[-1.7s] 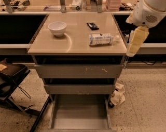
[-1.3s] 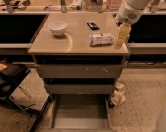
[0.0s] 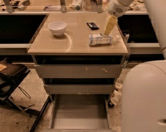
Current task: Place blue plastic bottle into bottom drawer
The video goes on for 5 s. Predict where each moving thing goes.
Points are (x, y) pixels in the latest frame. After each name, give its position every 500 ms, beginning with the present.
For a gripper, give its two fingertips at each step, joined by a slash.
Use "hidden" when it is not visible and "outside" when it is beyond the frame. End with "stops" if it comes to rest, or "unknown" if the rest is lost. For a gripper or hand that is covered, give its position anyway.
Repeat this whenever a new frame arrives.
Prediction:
clear plastic bottle with blue label: (102, 39) (102, 39) (102, 39) (102, 39) (102, 39) (102, 39) (102, 40) (102, 41) (107, 34) (109, 20) (102, 16)
robot gripper with yellow fingers: (105, 36)/(103, 10) (106, 33)/(105, 7) (103, 40)/(103, 16) (101, 47)/(101, 25) (101, 48)/(101, 27) (101, 49)/(101, 30) (100, 47)/(100, 33) (99, 46)/(100, 35) (103, 40)/(106, 27) (103, 29)/(109, 12) (96, 26)/(103, 5)

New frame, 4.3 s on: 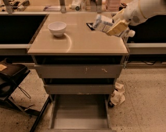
clear plastic bottle with blue label: (112, 27) (104, 15) (98, 17) (99, 38) (109, 63) (108, 67) (104, 75) (96, 96) (92, 111) (92, 110) (92, 108)
robot gripper with yellow fingers: (107, 34)/(112, 19) (97, 25)/(104, 5) (92, 28)/(100, 6) (94, 48)/(100, 28) (103, 71)/(109, 56) (102, 75)/(107, 60) (99, 83)/(104, 69) (93, 102)/(98, 91) (89, 117)/(94, 106) (89, 116)/(94, 106) (89, 113)/(94, 104)

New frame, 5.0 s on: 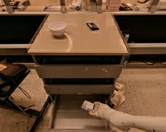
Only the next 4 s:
clear plastic bottle with blue label: (92, 108) (87, 106) (85, 110) (86, 114) (87, 115) (88, 113) (88, 112) stops
robot gripper with yellow fingers: (89, 113)/(94, 104) (84, 111)/(88, 102) (83, 114)/(87, 105) (83, 118)/(87, 110) (84, 119)/(89, 111) (85, 117)/(91, 109) (86, 116)/(91, 109) (86, 116)/(93, 106) (85, 119)/(95, 103)

